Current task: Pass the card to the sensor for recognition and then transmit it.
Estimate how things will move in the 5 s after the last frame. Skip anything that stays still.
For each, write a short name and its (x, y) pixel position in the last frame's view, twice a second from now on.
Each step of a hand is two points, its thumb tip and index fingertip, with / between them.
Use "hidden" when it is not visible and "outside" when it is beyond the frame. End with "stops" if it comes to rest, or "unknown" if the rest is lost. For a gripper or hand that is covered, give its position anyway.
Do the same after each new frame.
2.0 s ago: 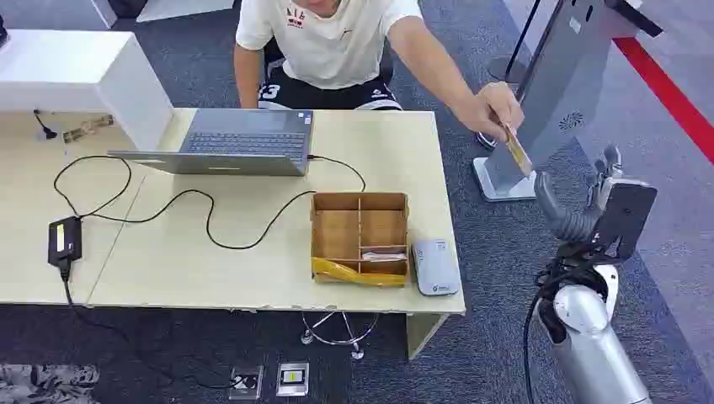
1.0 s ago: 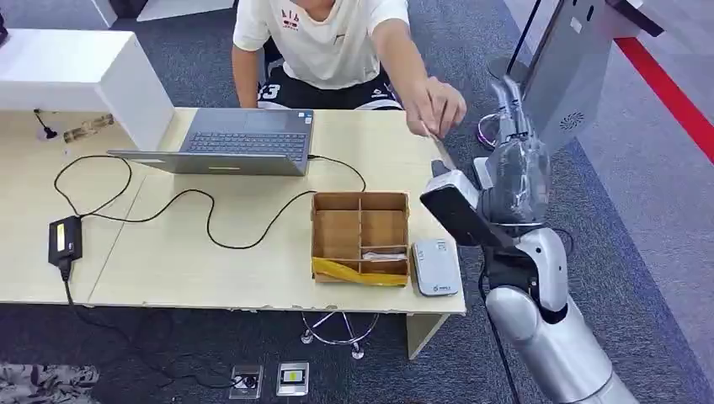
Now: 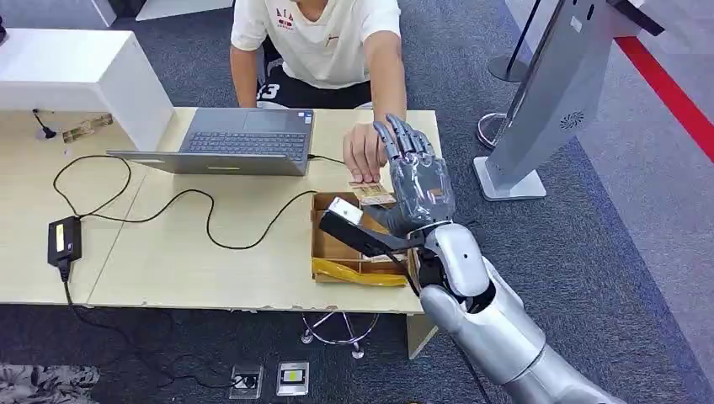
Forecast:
gold card: (371, 193) (379, 177) hidden hidden (444, 184) (442, 193) (436, 209) (439, 219) (443, 235) (446, 253) (448, 259)
right robot hand: (364, 208)/(377, 123) (370, 179)/(367, 167) (364, 179)/(358, 169) (389, 176)/(384, 167) (442, 187)/(438, 179) (440, 196)/(436, 189) (435, 212)/(430, 204) (439, 222)/(435, 215) (442, 239)/(438, 231) (444, 258)/(440, 249) (445, 264)/(441, 255)
human hand on the left: (369, 174)/(358, 181) (374, 162)/(364, 169) (337, 128)/(349, 140) (374, 148)/(380, 155) (386, 150)/(392, 155) (389, 150)/(394, 155) (390, 152)/(396, 156) (390, 153)/(396, 157) (390, 154)/(396, 158) (390, 154)/(396, 158) (397, 156)/(403, 161)

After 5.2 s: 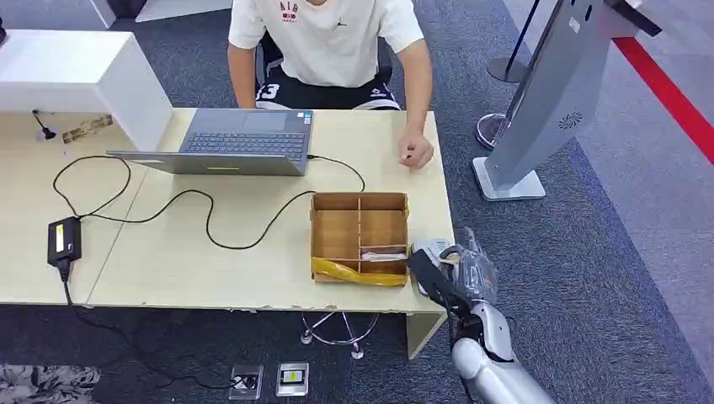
gold card: (448, 259) (452, 213) (456, 166) (426, 130) (376, 118) hidden hidden (406, 152) stops
right robot hand: (445, 263)/(442, 254) (445, 217)/(442, 207) (445, 170)/(443, 159) (417, 135)/(413, 123) (368, 126)/(360, 115) (353, 139)/(349, 106) (361, 155)/(377, 82) (399, 182)/(440, 106) (412, 240)/(452, 166) (383, 266)/(403, 197) (354, 292)/(354, 228)
human hand on the left: (402, 157)/(407, 163) (405, 133)/(406, 147) (408, 108)/(405, 130) (394, 92)/(386, 117) (366, 95)/(361, 112) (366, 109)/(373, 120) (388, 129)/(396, 137) (404, 150)/(414, 160) (399, 160)/(412, 172) stops

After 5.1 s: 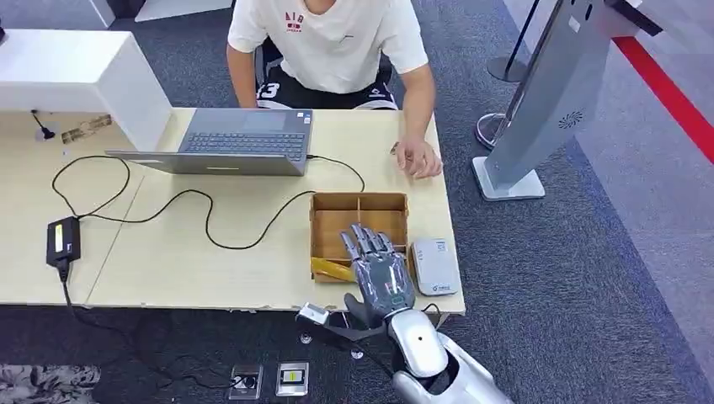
gold card: hidden hidden hidden hidden (383, 248) (383, 248) (384, 248) (385, 249) (380, 177) (375, 86) hidden
right robot hand: (348, 297)/(344, 234) (355, 292)/(353, 230) (361, 288)/(361, 225) (366, 284)/(365, 224) (371, 279)/(369, 225) (377, 273)/(376, 233) (379, 266)/(380, 235) (381, 258)/(384, 237) (380, 186)/(383, 166) (378, 97)/(381, 76) (345, 95)/(341, 80)
human hand on the left: (400, 164)/(411, 173) (400, 165)/(410, 175) (400, 166)/(409, 176) (400, 167)/(408, 177) (400, 167)/(406, 178) (397, 162)/(404, 174) (387, 140)/(394, 153) (376, 117)/(384, 133) (373, 101)/(371, 119) (373, 86)/(358, 108) (370, 85)/(367, 101)

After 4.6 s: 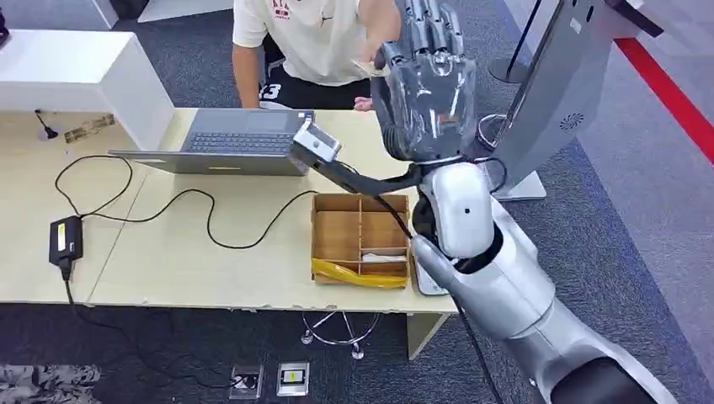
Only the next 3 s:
gold card: (374, 68) hidden (397, 160) (399, 183) (394, 202) (385, 230) (379, 252)
right robot hand: (377, 79)/(380, 58) (337, 99)/(331, 86) (330, 115)/(322, 65) (419, 151)/(436, 87) (548, 224)/(582, 162) outside outside
human hand on the left: (373, 83)/(356, 106) (370, 85)/(370, 100) (388, 140)/(394, 152) (394, 179)/(397, 192) (396, 196)/(401, 206) (384, 238)/(398, 242) (371, 273)/(392, 273)

